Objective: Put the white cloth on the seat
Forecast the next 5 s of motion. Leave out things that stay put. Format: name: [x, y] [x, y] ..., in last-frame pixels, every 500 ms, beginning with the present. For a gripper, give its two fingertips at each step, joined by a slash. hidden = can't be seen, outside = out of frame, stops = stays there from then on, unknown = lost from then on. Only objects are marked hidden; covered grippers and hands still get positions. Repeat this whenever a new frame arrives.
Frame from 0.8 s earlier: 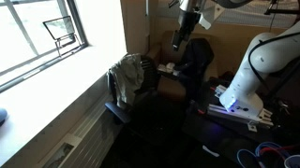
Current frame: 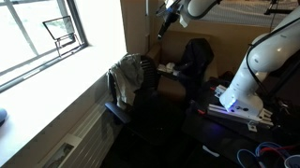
white cloth: [126, 78] [126, 78] [126, 78] [126, 78] [126, 78] [126, 78] [126, 78] [126, 78] [125, 77] [121, 73] [116, 69]
gripper: [164, 31]/[159, 38] [153, 37]/[149, 43] [140, 56]/[137, 62] [132, 62]/[131, 67] [133, 69]/[128, 74] [137, 81]/[130, 86] [139, 78]/[133, 84] [138, 78]/[134, 82] [133, 79]/[133, 79] [124, 74]/[124, 74] [118, 50]/[118, 50]

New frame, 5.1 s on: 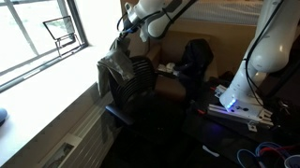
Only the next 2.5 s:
white cloth: [114, 65] [114, 44] [143, 53] [143, 73] [144, 92] [144, 110]
gripper: [116, 41]/[116, 42] [119, 10]/[119, 10] [154, 20]/[154, 20] [168, 38]/[168, 38] [155, 43]/[154, 43] [158, 49]/[155, 51]

